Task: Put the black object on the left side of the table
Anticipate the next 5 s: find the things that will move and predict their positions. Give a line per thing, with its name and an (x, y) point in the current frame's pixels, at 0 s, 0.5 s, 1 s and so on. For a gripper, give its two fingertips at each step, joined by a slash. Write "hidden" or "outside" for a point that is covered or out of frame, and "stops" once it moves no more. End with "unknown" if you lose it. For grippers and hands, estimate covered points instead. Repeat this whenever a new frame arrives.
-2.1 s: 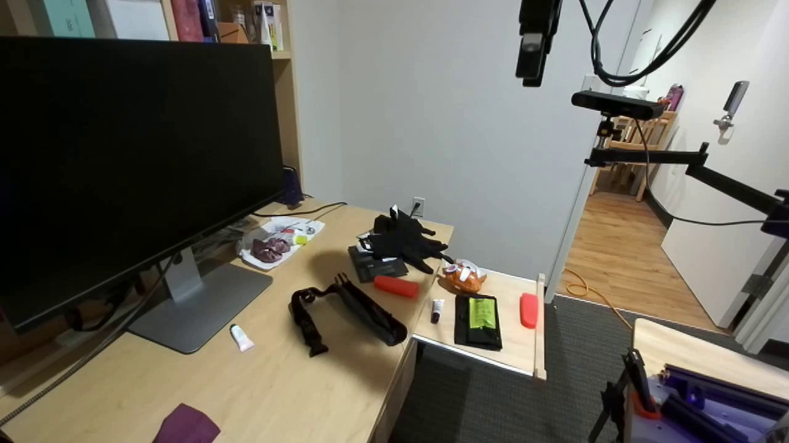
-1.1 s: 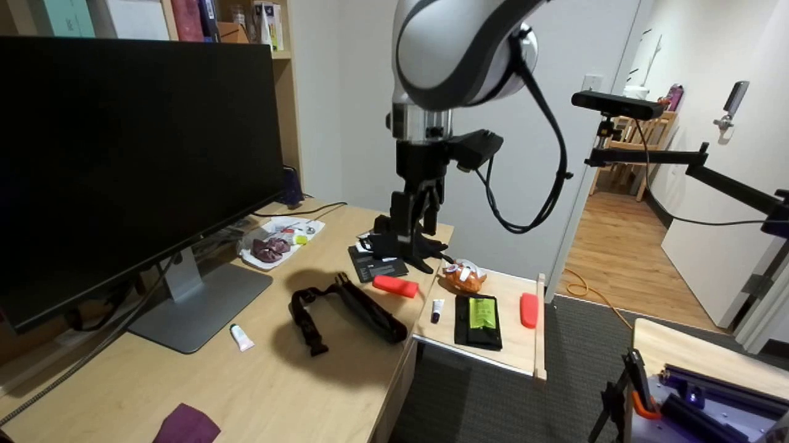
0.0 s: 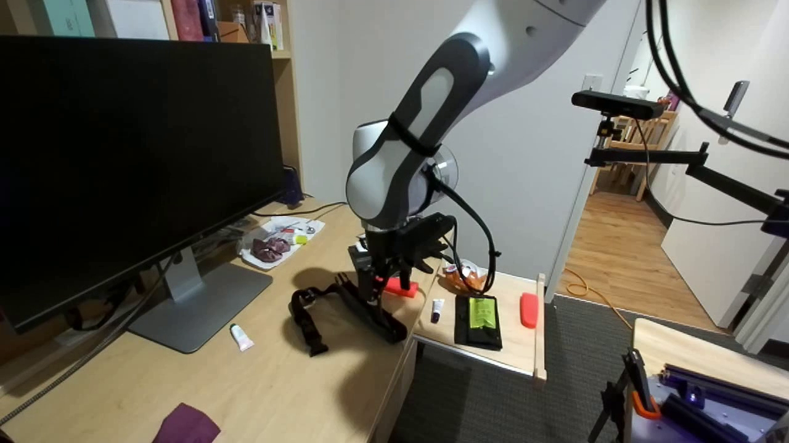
black buckled strap: (349, 314) (349, 314) (349, 314) (349, 314) (348, 314) (347, 314) (345, 314) (343, 314) (332, 313) (316, 303) (297, 283)
gripper: (406, 289)/(380, 311) (373, 287)/(342, 306) (366, 286)/(335, 305) (359, 290)/(328, 309) (356, 297)/(325, 316) (355, 301)/(331, 316) (350, 304)/(342, 309) (348, 305)/(346, 306) (335, 309)/(333, 310) (313, 279)/(310, 281) (280, 246)/(276, 248)

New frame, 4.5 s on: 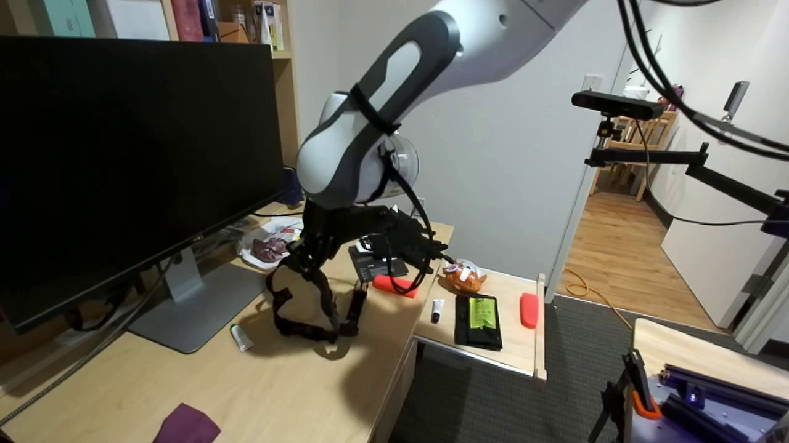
black buckled strap: (314, 302) (292, 285) (222, 314) (213, 316) (203, 317) (155, 343) (148, 378) (229, 394) (265, 426) (274, 431) (284, 437)
gripper: (311, 277)/(308, 278) (276, 244)/(273, 245) (222, 217)/(218, 218) (203, 219)/(198, 220) (203, 218)/(198, 220) (125, 264)/(119, 268) (154, 320)/(149, 325) (224, 349)/(222, 355) (236, 407)/(236, 413) (242, 418)/(243, 424) outside

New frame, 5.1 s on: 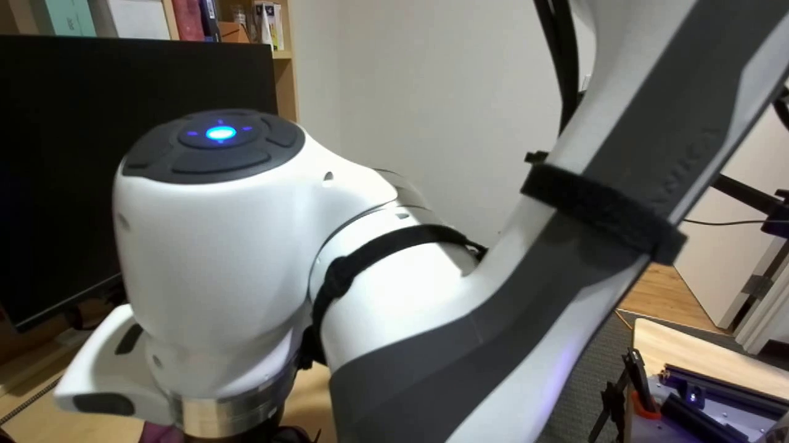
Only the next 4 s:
gripper: outside outside outside outside outside outside (124, 424)/outside (164, 355)/(164, 425) (231, 294)/(213, 346)

